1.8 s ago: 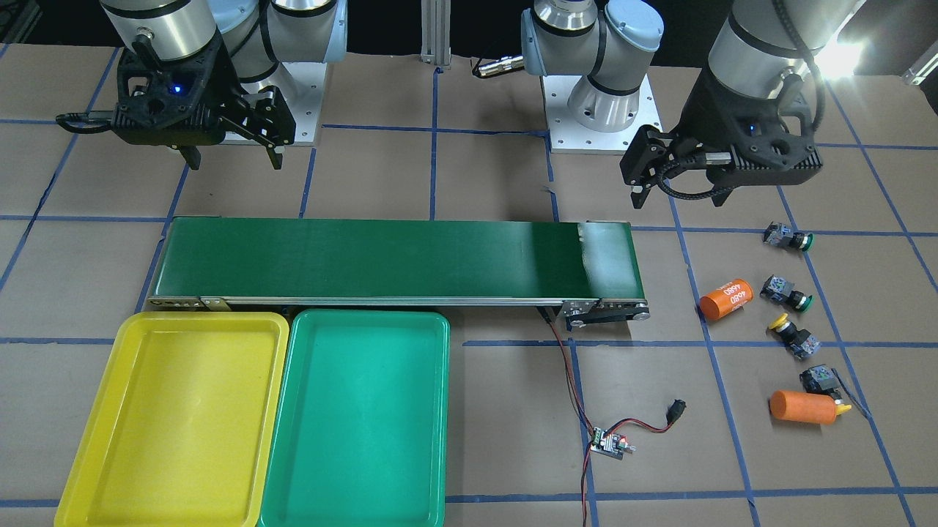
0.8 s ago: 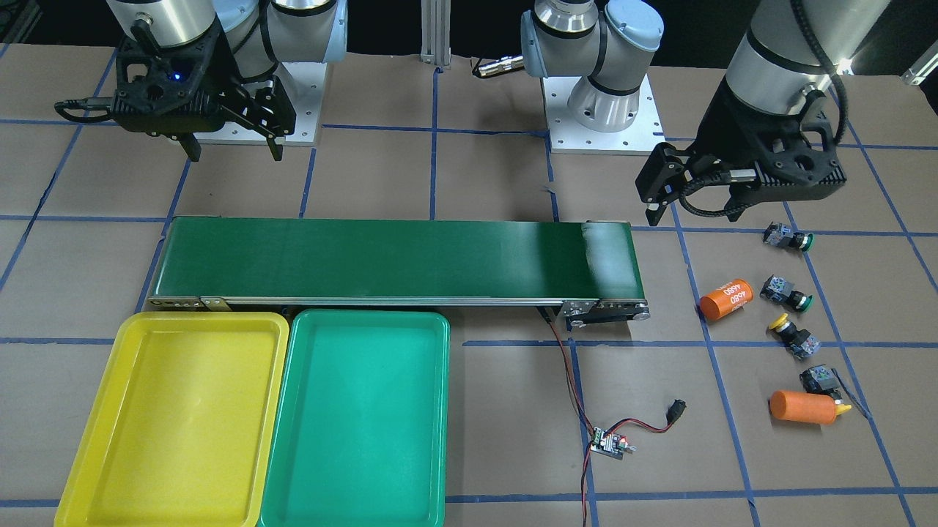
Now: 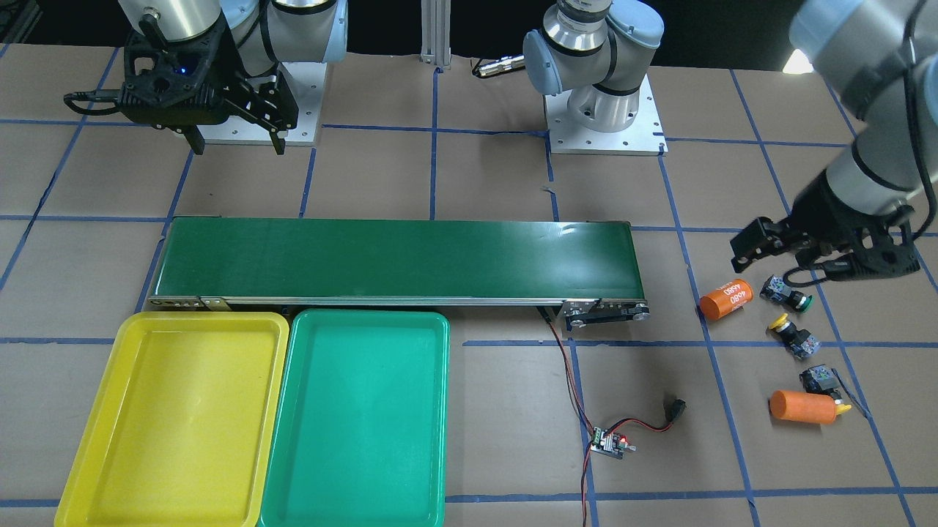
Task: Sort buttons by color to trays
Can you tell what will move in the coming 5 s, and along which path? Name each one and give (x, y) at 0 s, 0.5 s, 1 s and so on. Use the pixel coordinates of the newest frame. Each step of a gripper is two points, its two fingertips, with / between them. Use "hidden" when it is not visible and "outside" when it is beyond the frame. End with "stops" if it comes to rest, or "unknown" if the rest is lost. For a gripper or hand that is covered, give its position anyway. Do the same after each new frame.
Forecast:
robot's left gripper: (792, 263)/(733, 267) (776, 288)/(728, 295) (767, 295)/(722, 299) (762, 296)/(720, 304) (756, 298)/(716, 308) (752, 301)/(712, 310) (756, 303)/(716, 313) (751, 302)/(712, 313) stops
robot's right gripper: (279, 151)/(206, 151) (277, 151)/(204, 150) (272, 161)/(197, 161) (269, 175)/(193, 175) stops

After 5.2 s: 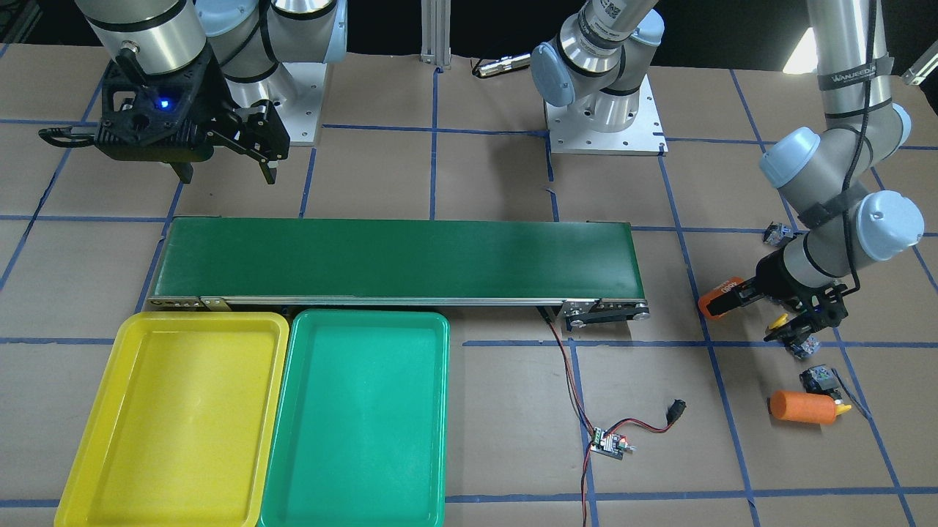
orange cylinder with white numbers: (725, 300) (728, 294) (700, 281) (654, 265) (608, 248) (597, 254) (590, 262) (580, 262) (569, 259) (560, 258) (551, 258)
robot's left gripper: (745, 294)/(709, 310) (741, 293)/(708, 308) (737, 281)/(697, 291) (665, 261)/(618, 260) (626, 248)/(580, 243) (622, 252)/(574, 249) (632, 258)/(581, 258) (685, 269)/(632, 269) (761, 279)/(711, 275) (807, 295)/(759, 283) (828, 315)/(779, 296)
robot's right gripper: (270, 179)/(194, 178) (269, 178)/(194, 177) (270, 178)/(194, 177) (269, 179)/(193, 178) (269, 179)/(193, 178) (269, 179)/(194, 178) (273, 181)/(201, 180) (301, 204)/(242, 203) (314, 230)/(260, 230) (314, 235)/(260, 235) (314, 240)/(259, 240)

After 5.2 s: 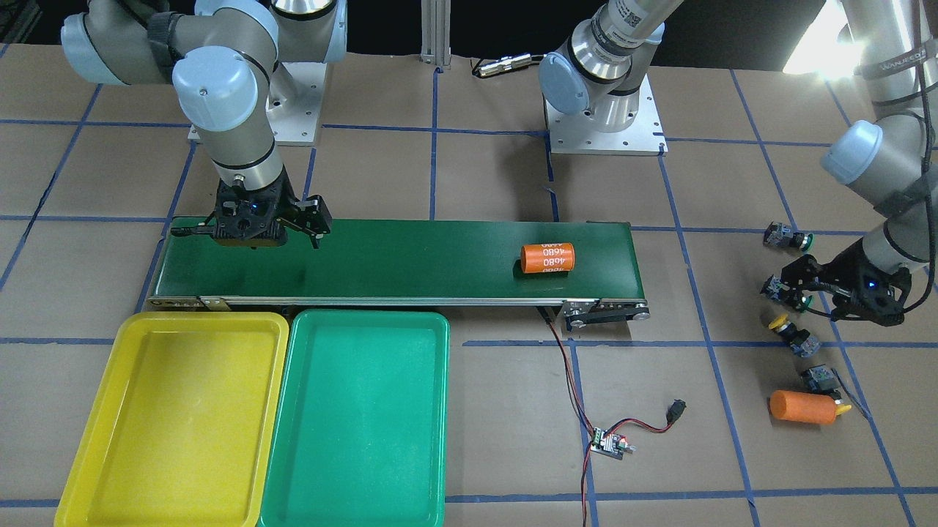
orange cylinder with white numbers: (547, 258) (534, 258) (521, 258) (510, 258) (500, 258) (489, 258) (477, 258) (466, 258) (456, 258) (445, 258) (434, 258)
green push button: (787, 293) (787, 293) (787, 293) (789, 294) (790, 294) (790, 294) (789, 294) (780, 290) (768, 283) (725, 273) (645, 261)
robot's left gripper: (827, 318)/(780, 297) (809, 312)/(766, 289) (802, 308)/(760, 286) (806, 307)/(763, 284) (814, 306)/(770, 283) (807, 306)/(764, 282) (805, 308)/(763, 283) (811, 305)/(772, 284) (805, 294)/(762, 279) (737, 284)/(693, 275) (648, 260)/(606, 258)
robot's right gripper: (310, 247)/(252, 247) (303, 249)/(244, 249) (303, 248)/(245, 248) (305, 247)/(246, 245) (309, 246)/(251, 245) (321, 242)/(264, 243) (354, 229)/(296, 237) (363, 219)/(309, 239) (357, 214)/(313, 247) (339, 214)/(309, 255) (291, 223)/(268, 269)

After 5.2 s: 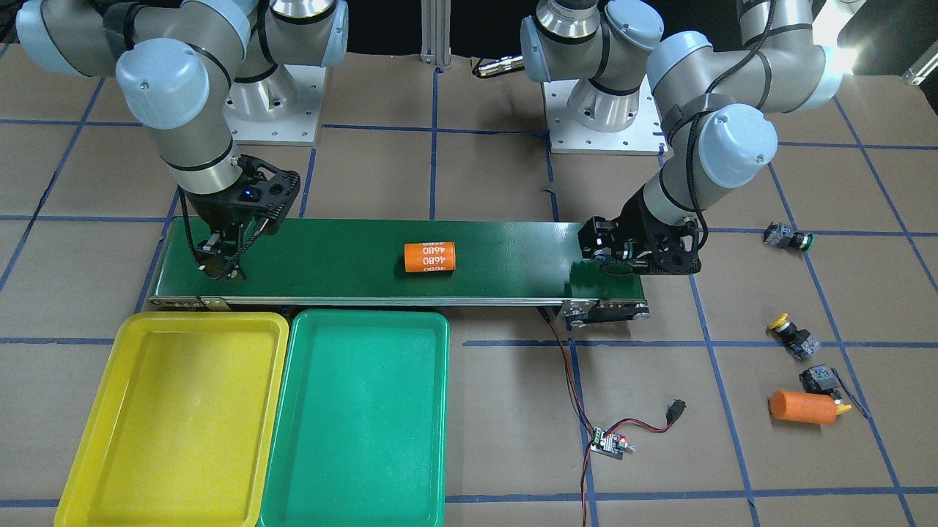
orange cylinder with white numbers: (429, 258) (419, 258) (408, 258) (397, 257) (387, 256) (377, 254) (366, 252) (356, 250) (346, 250) (336, 250) (326, 250)
green push button: (610, 255) (600, 259) (591, 263) (580, 262) (569, 261) (558, 261) (547, 261) (537, 261) (527, 262) (518, 261) (508, 261)
robot's left gripper: (628, 254)/(586, 253) (614, 257)/(572, 256) (622, 258)/(574, 256) (663, 262)/(614, 262) (740, 252)/(691, 250) (807, 241)/(760, 230) (824, 248)/(779, 230) (823, 246)/(780, 227) (817, 252)/(775, 234) (803, 249)/(763, 232) (799, 245)/(759, 228)
robot's right gripper: (267, 227)/(243, 274) (247, 227)/(222, 273) (251, 220)/(231, 266) (254, 218)/(236, 264) (255, 219)/(238, 265) (254, 224)/(236, 270) (255, 223)/(238, 269) (263, 225)/(248, 271) (265, 224)/(250, 270) (271, 219)/(258, 264) (275, 216)/(263, 260)

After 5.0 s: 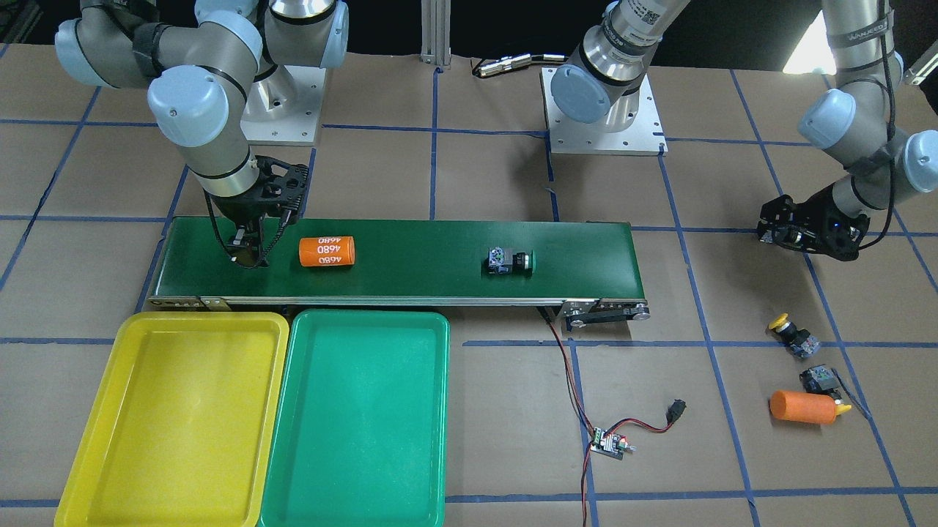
orange cylinder with white numbers: (327, 250) (316, 250) (307, 250) (297, 250) (288, 250) (277, 250) (266, 250) (254, 250) (242, 250) (231, 250) (219, 249)
green push button: (509, 261) (498, 261) (489, 261) (480, 261) (472, 261) (461, 261) (449, 261) (439, 261) (430, 261) (420, 261) (409, 261)
green push button: (788, 237) (788, 237) (769, 241) (737, 248) (706, 254) (661, 257) (613, 260) (592, 259) (584, 258) (575, 256) (565, 256)
robot's left gripper: (799, 245)/(759, 228) (800, 244)/(762, 229) (808, 246)/(770, 233) (791, 262)/(749, 250) (715, 262)/(674, 252) (643, 259)/(601, 251) (620, 257)/(578, 250) (618, 257)/(571, 251) (647, 267)/(595, 261) (732, 283)/(681, 274) (807, 307)/(757, 297)

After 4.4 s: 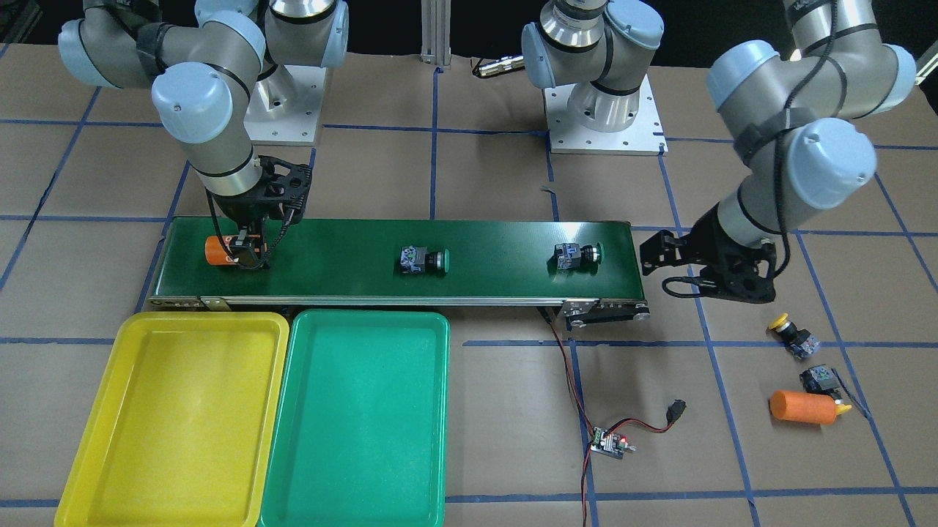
orange cylinder with white numbers: (233, 250) (222, 250) (210, 249) (200, 249) (190, 249) (179, 248) (167, 248) (145, 253) (109, 269) (89, 277) (89, 277)
green push button: (422, 261) (411, 261) (401, 261) (390, 260) (379, 259) (369, 259) (359, 259) (349, 259) (338, 259) (327, 259) (315, 259)
green push button: (577, 256) (567, 256) (556, 256) (545, 256) (535, 256) (524, 256) (513, 256) (503, 256) (493, 256) (483, 256) (471, 256)
yellow push button: (794, 337) (794, 337) (794, 337) (794, 337) (794, 337) (794, 337) (794, 337) (783, 327) (753, 303) (708, 285) (645, 274)
robot's left gripper: (714, 280)/(662, 272) (794, 302)/(744, 291) (818, 321)/(770, 304) (826, 339)/(779, 311) (824, 349)/(780, 317) (821, 349)/(778, 317) (813, 350)/(773, 320) (809, 342)/(773, 317) (777, 306)/(740, 290) (719, 286)/(678, 279) (647, 269)/(607, 269)

